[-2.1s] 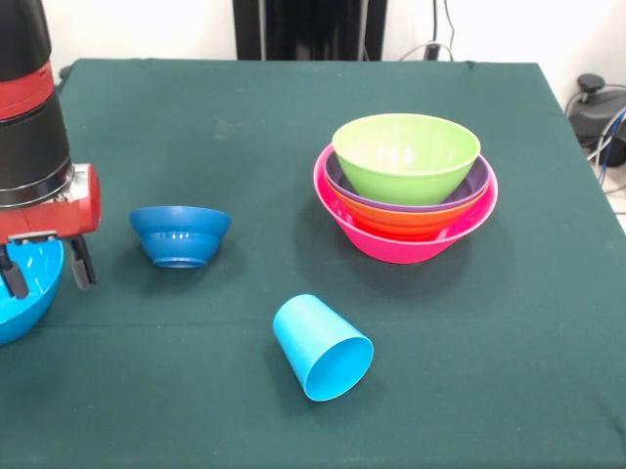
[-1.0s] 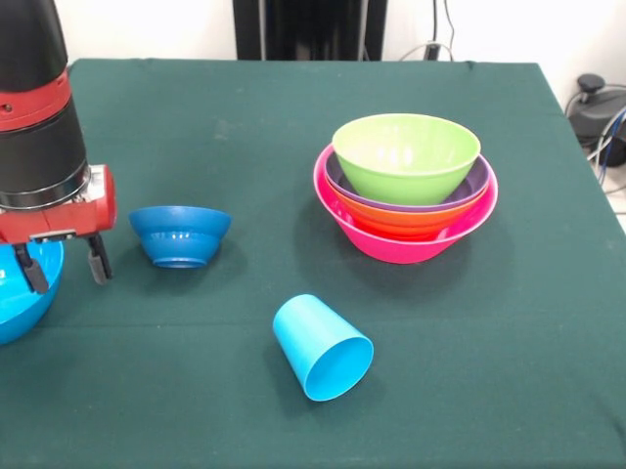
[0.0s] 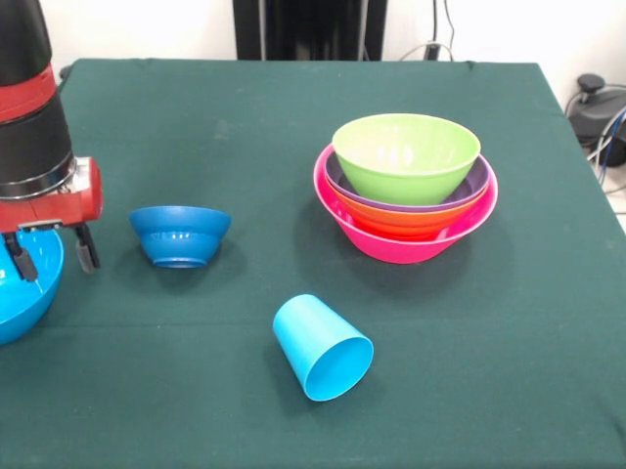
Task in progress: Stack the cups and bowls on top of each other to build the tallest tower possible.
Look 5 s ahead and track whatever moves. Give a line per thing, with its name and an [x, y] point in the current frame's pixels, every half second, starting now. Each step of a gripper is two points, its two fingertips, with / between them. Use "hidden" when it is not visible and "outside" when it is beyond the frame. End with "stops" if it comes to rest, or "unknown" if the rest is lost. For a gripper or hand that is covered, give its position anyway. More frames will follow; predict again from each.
large light blue bowl: [8, 283] [8, 283] [8, 283] [8, 283] [8, 283] [9, 289] [9, 294] [12, 290] [30, 269] [77, 233] [117, 176]
gripper: [90, 270]/[45, 277] [78, 258]/[34, 264] [79, 275]/[34, 281] [88, 280]/[43, 286] [90, 280]/[46, 286] [94, 280]/[53, 286] [73, 282]/[73, 282] [73, 280]/[73, 280] [97, 240]/[97, 240] [156, 199]/[156, 199] [207, 147]/[207, 147]

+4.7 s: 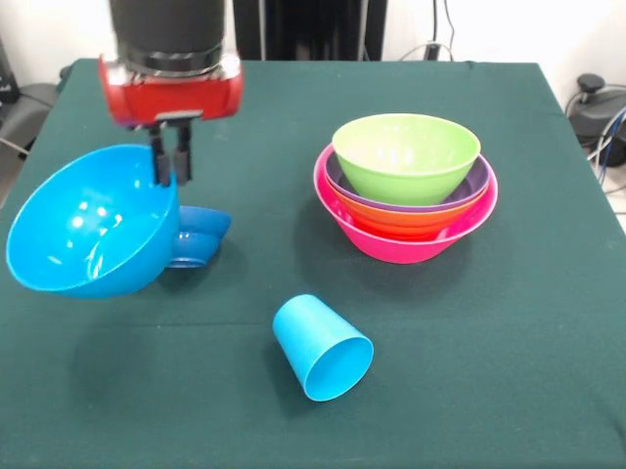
large light blue bowl: [94, 222] [127, 156] [150, 86] [180, 34] [211, 17] [238, 11] [271, 9] [297, 21] [312, 51] [323, 62] [347, 53]
gripper: [181, 180]/[181, 180] [224, 114]/[224, 114] [252, 32]/[252, 32] outside outside outside outside outside [394, 30]/[394, 30] [401, 39]/[401, 39] [429, 30]/[429, 30]

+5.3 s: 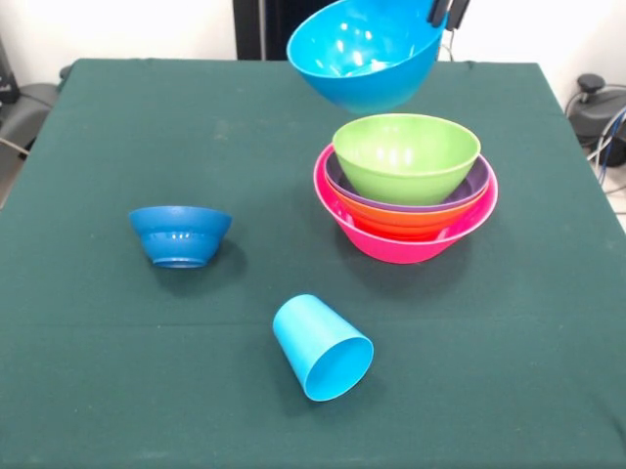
large light blue bowl: [368, 52] [366, 78] [355, 101] [363, 101] [373, 98] [387, 97] [396, 93] [413, 95] [403, 145] stops
gripper: [448, 29]/[448, 29] [441, 62]/[441, 62] [429, 94]/[429, 94] [436, 94]/[436, 94] [445, 91]/[445, 91] [462, 77]/[462, 77] [474, 72]/[474, 72] [489, 71]/[489, 71] [503, 88]/[465, 78] [491, 89]/[454, 78] [490, 70]/[450, 58]

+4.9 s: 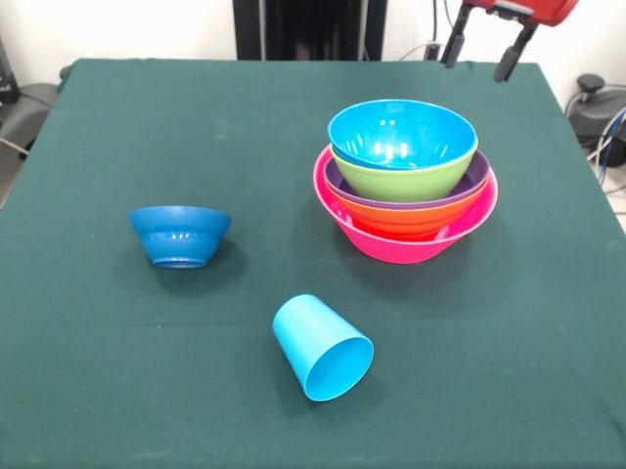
gripper: [496, 81]/[458, 69] [443, 50]/[400, 35] [330, 60]/[285, 41] [297, 105]/[252, 87] [295, 141]/[252, 124] [280, 170]/[239, 153] [224, 196]/[183, 177] [214, 196]/[176, 176] [240, 199]/[203, 180] [252, 226]/[216, 207] [258, 234]/[222, 216]

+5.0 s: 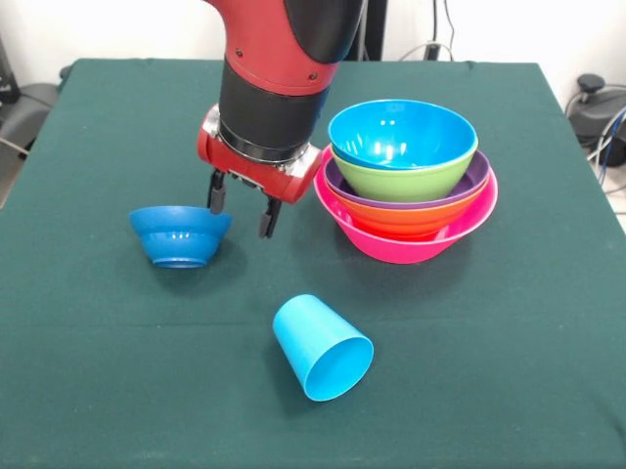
small dark blue bowl: [180, 234] [180, 234] [180, 234] [180, 234] [180, 234] [180, 234] [180, 234] [180, 234] [180, 234] [175, 247] [162, 266]
gripper: [258, 235]/[223, 216] [259, 225]/[223, 206] [241, 197]/[204, 177] [227, 193]/[190, 172] [222, 194]/[186, 173] [227, 203]/[193, 183] [234, 212]/[202, 193] [239, 221]/[208, 203] [227, 240]/[196, 221] [218, 262]/[186, 242] [206, 275]/[189, 264]

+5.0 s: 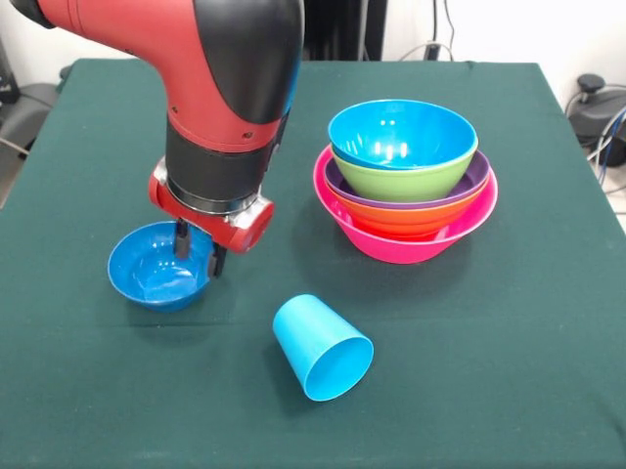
small dark blue bowl: [162, 266] [162, 266] [162, 267] [162, 267] [162, 267] [162, 267] [162, 267] [162, 267] [162, 267] [154, 265] [150, 269]
gripper: [210, 276]/[185, 261] [196, 273]/[196, 273] [197, 275]/[194, 273] [213, 284]/[179, 264] [217, 286]/[183, 265] [225, 290]/[191, 270] [231, 294]/[199, 274] [231, 296]/[199, 276] [221, 296]/[190, 277] [206, 290]/[198, 285] [190, 283]/[190, 283]

